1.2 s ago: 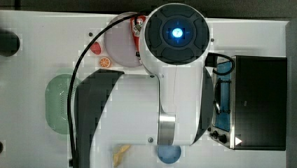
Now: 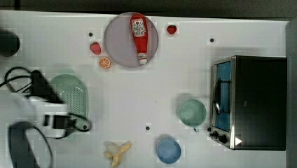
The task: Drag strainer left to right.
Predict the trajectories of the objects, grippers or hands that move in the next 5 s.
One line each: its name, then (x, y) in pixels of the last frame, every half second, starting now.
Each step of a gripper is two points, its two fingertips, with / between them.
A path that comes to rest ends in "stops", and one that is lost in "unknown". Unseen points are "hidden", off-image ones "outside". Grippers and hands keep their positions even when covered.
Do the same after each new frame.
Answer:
green oval strainer: (66, 104) (66, 104) (66, 104) (66, 104) (67, 104) (72, 103) (84, 103) (105, 101) (122, 102) (135, 102) (147, 101)
gripper: (68, 122)/(50, 98) (52, 121)/(47, 97) (62, 117)/(61, 97) (76, 115)/(76, 96) (82, 110)/(82, 91) (87, 111)/(88, 92) (100, 113)/(101, 94) (122, 108)/(123, 90) (134, 112)/(135, 94) (146, 109)/(146, 91) (160, 107)/(159, 89)

